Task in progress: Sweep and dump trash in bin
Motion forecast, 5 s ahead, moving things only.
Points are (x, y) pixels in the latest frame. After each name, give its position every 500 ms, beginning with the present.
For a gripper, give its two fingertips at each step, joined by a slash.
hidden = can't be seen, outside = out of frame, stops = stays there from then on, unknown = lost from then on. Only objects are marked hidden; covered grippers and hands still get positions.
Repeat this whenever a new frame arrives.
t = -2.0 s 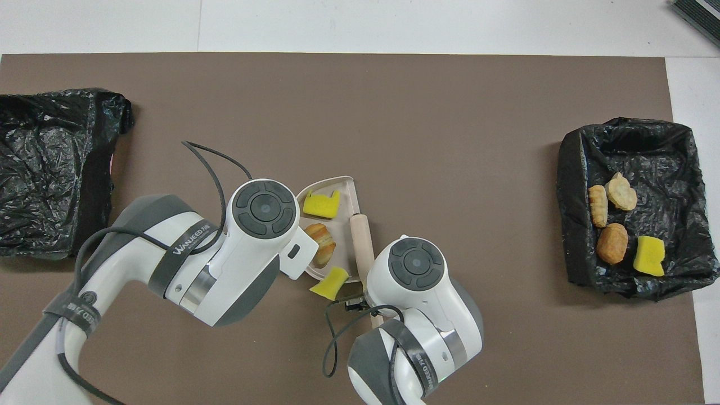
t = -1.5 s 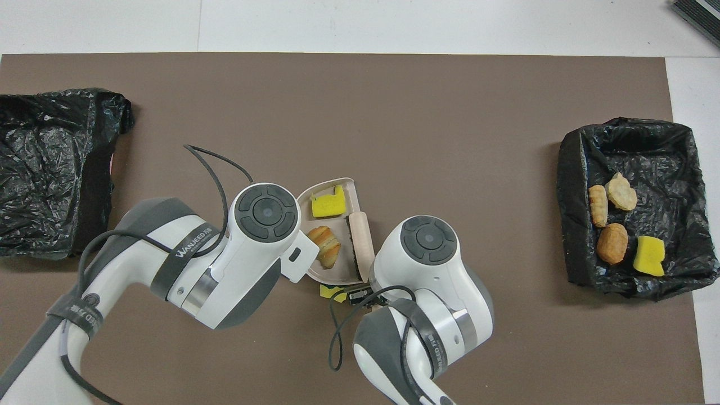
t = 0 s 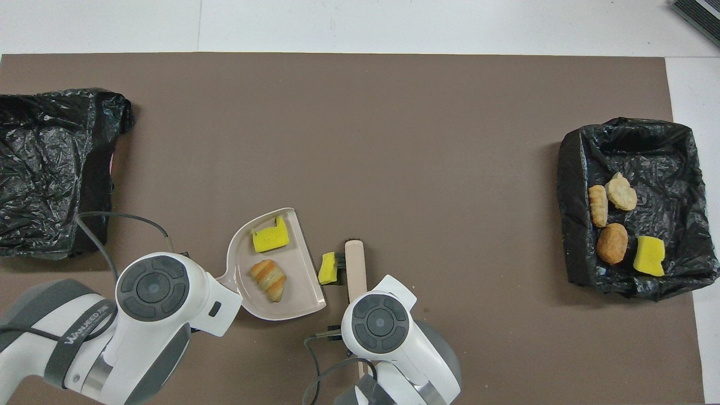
beige dustpan: (261, 269) (260, 269) (254, 268) (238, 260) (207, 235) (131, 200) (45, 169) (14, 161) hidden hidden hidden
beige hand brush: (360, 311) (388, 300) (383, 292) (351, 300) (348, 315) (345, 327) stops
striped croissant piece: (268, 279) (267, 279) (262, 279) (246, 271) (216, 246) (145, 212) (74, 188) hidden (5, 185) (4, 180) (4, 177)
yellow sponge piece: (270, 235) (269, 235) (264, 236) (248, 227) (220, 200) (150, 164) (79, 138) hidden hidden hidden (7, 142)
yellow and green sponge piece: (328, 268) (324, 270) (307, 271) (280, 261) (252, 238) (184, 206) (93, 178) (32, 169) (16, 165) (25, 166) (27, 166)
robot's left gripper: (196, 298)/(192, 283) (197, 299)/(193, 285) (188, 299)/(184, 285) (180, 297)/(176, 282) (164, 275)/(161, 260) (46, 225)/(43, 208) outside outside outside outside outside
robot's right gripper: (367, 330)/(356, 332) (403, 316)/(392, 318) (390, 309)/(379, 311) (350, 318)/(339, 319) (356, 326)/(344, 327) (355, 349)/(343, 349) (383, 330)/(338, 334) (459, 270)/(407, 281) (568, 205)/(510, 217) (643, 191)/(582, 200) (684, 191)/(624, 193)

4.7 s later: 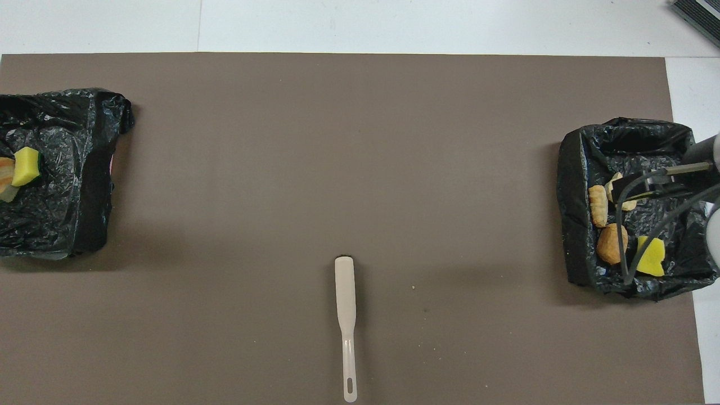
beige dustpan: hidden hidden hidden (93, 162) (193, 155) (269, 140) (312, 139) (332, 144) (336, 148) stops
robot's left gripper: outside outside outside outside (138, 212)/(125, 199) (255, 200)/(240, 196) (312, 196)/(298, 195) (337, 199)/(323, 198) (350, 195)/(328, 197) (354, 192)/(320, 191) (303, 181)/(254, 178)

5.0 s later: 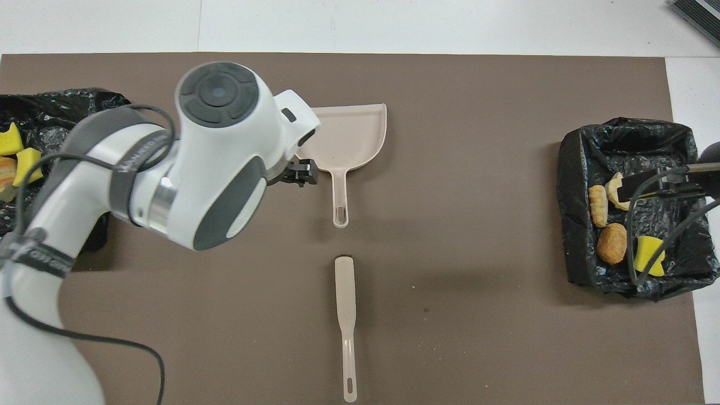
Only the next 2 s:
robot's left gripper: (300, 180)/(251, 177) (163, 173)/(101, 164) (67, 172)/outside (60, 179)/outside (59, 195)/outside

